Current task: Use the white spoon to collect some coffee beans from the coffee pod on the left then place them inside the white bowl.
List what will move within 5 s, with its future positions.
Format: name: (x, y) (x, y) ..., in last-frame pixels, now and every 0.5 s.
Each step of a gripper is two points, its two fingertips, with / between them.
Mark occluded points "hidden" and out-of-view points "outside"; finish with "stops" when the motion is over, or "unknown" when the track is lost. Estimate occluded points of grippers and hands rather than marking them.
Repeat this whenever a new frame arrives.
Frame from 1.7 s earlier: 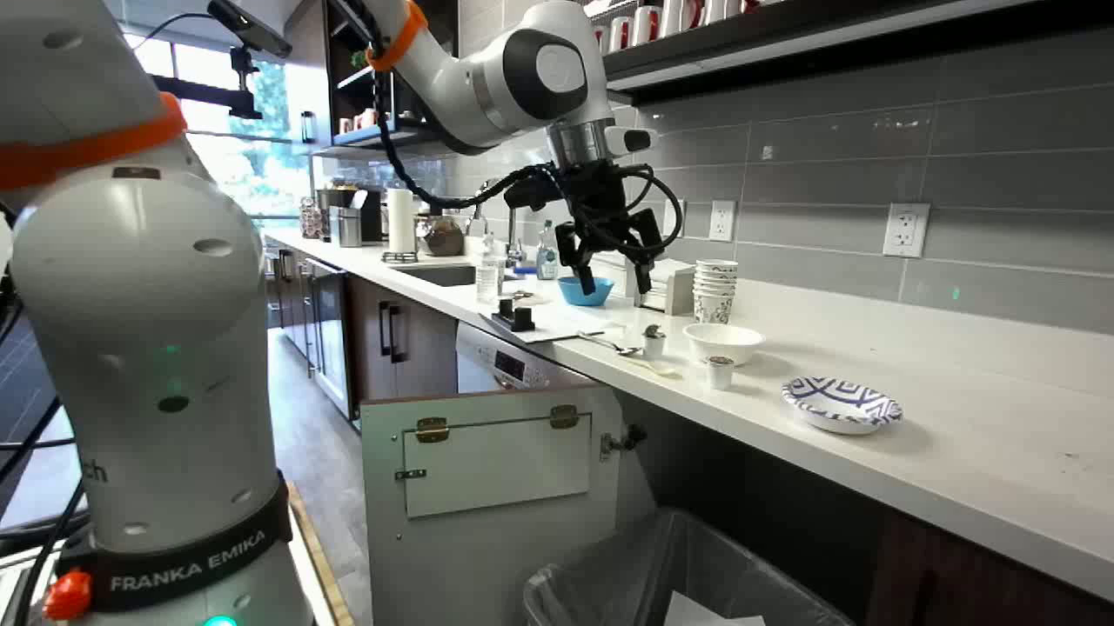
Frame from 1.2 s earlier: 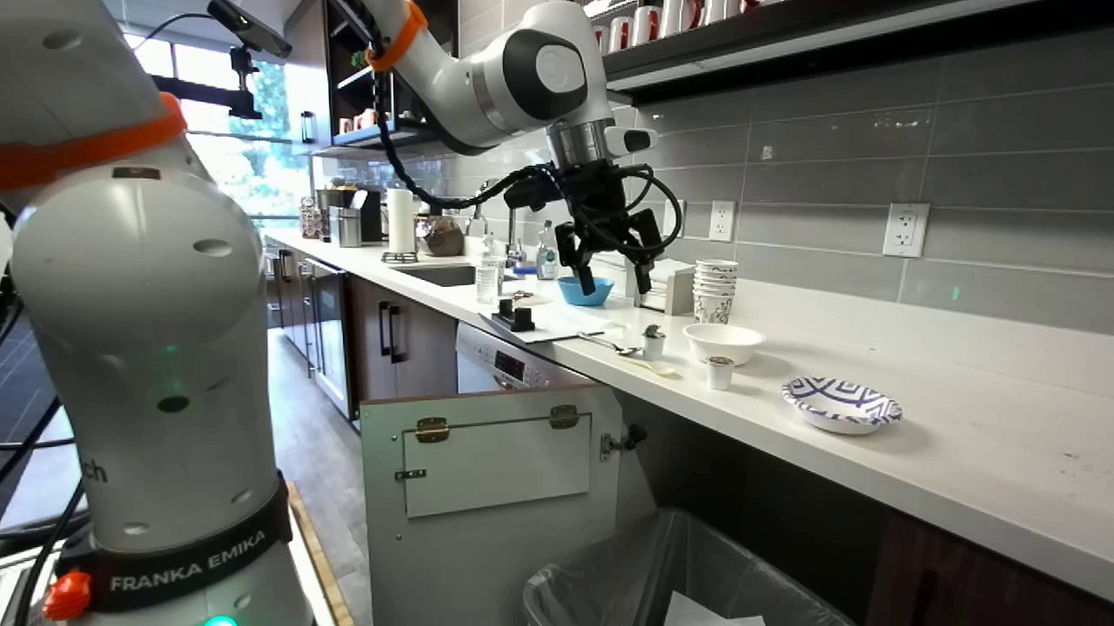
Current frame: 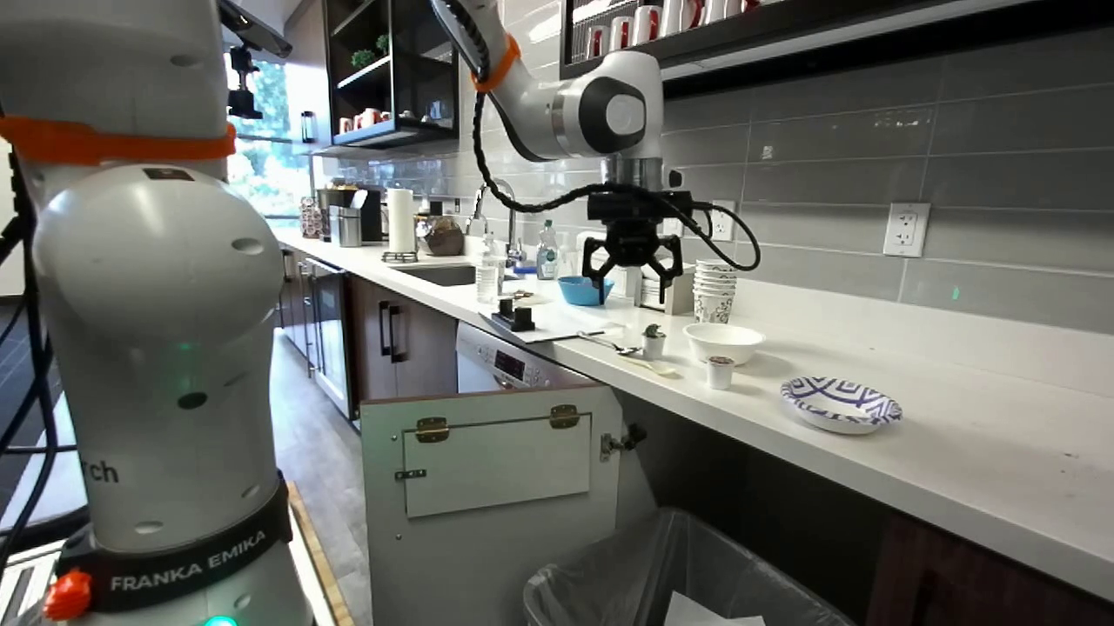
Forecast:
gripper: (659, 302)/(605, 303) (656, 319)/(608, 324) (646, 319)/(605, 328) (645, 323)/(605, 331) (654, 335)/(615, 341) (657, 346)/(620, 352) (662, 351)/(625, 360) (662, 354)/(629, 363) (660, 357)/(632, 364) (652, 364)/(646, 366) (654, 365)/(648, 366)

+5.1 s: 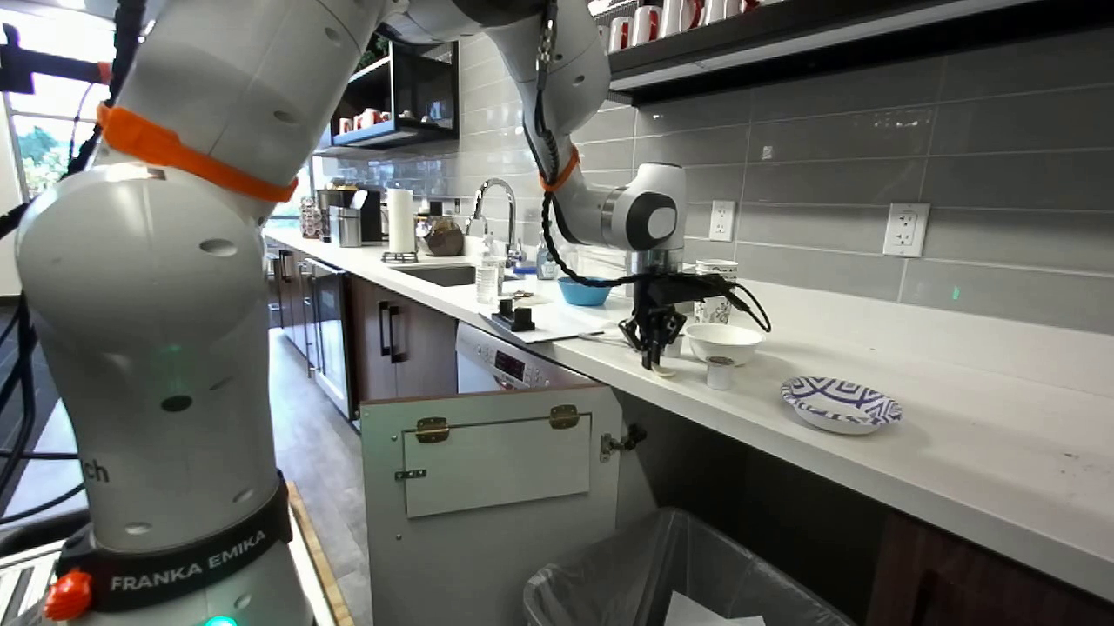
white plastic spoon: (656, 369) (643, 343) (635, 313) (637, 290) (638, 282) (641, 280) (649, 285) (656, 290) (657, 298) stops
gripper: (654, 365)/(648, 366) (649, 349)/(643, 350) (634, 310)/(629, 312) (642, 283)/(637, 285) (636, 279)/(631, 281) (637, 277)/(633, 279) (650, 279)/(645, 281) (658, 281)/(653, 283) (658, 294)/(653, 295) stops

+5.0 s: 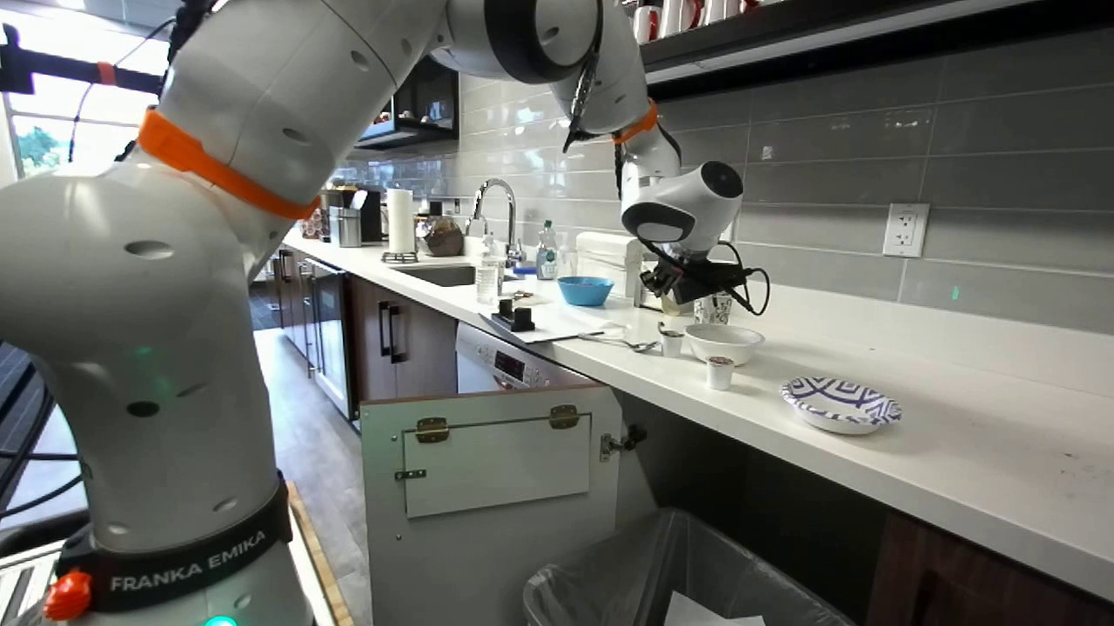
white plastic spoon: (660, 299) (662, 302) (662, 303) (660, 306) (660, 308) (661, 309) (661, 311) (662, 313) stops

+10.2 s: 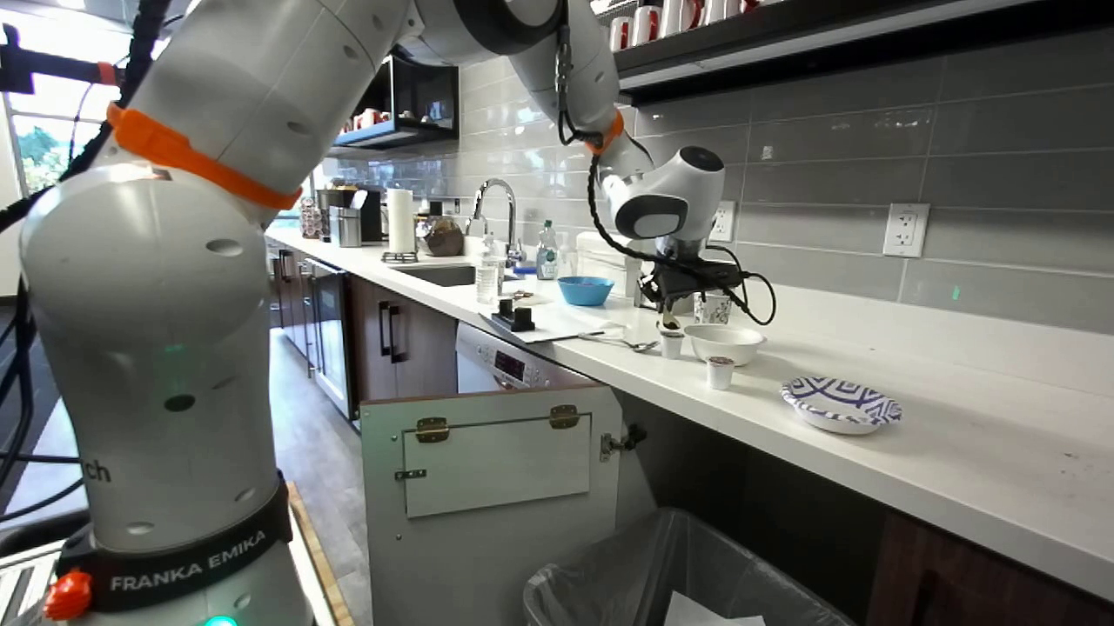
white plastic spoon: (660, 306) (663, 303) (668, 296) (674, 290) (681, 289) (688, 288) (700, 283) (703, 278) (707, 267) (708, 258) (707, 250)
gripper: (666, 309)/(660, 310) (668, 303)/(662, 304) (673, 295)/(667, 296) (678, 293)/(672, 295) (679, 289)/(673, 290) (686, 286)/(681, 288) (697, 280)/(693, 282) (699, 274)/(695, 276) (704, 263)/(700, 266) (707, 255)/(702, 258) (709, 252)/(703, 254)

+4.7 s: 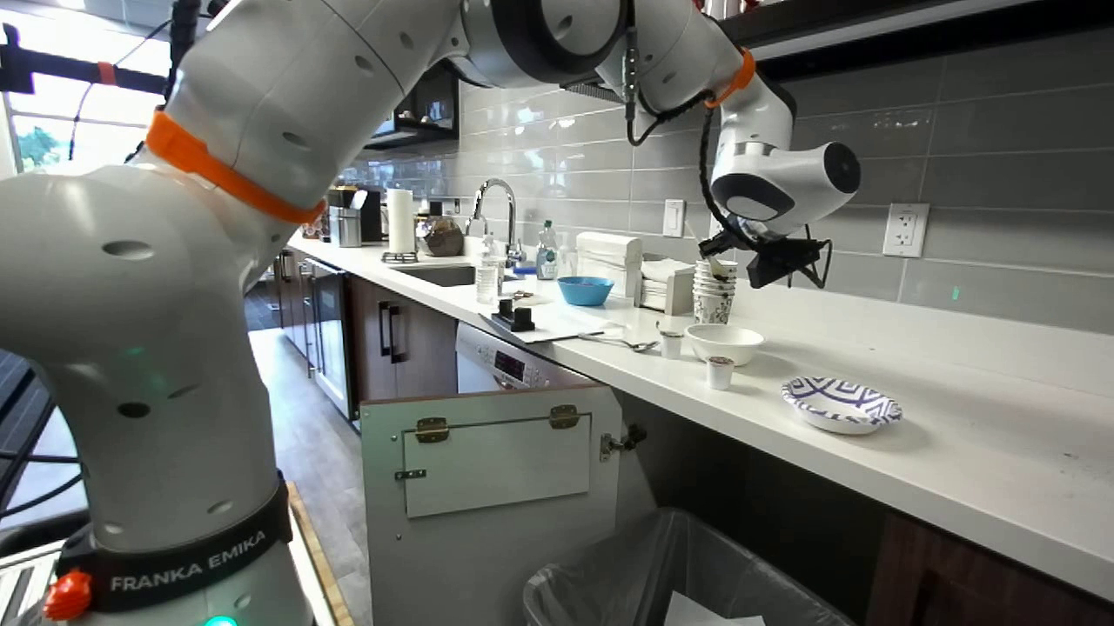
white plastic spoon: (708, 254) (705, 247) (701, 240) (698, 233) (700, 231) (700, 232) (699, 234) (700, 244) (705, 259) (719, 272) (731, 283)
gripper: (708, 254)/(702, 257) (707, 249)/(702, 251) (703, 237)/(697, 240) (697, 231)/(692, 233) (700, 226)/(694, 229) (701, 227)/(695, 230) (698, 228)/(692, 230) (704, 245)/(697, 248) (703, 265)/(697, 267) (709, 280)/(702, 282) (735, 281)/(727, 282)

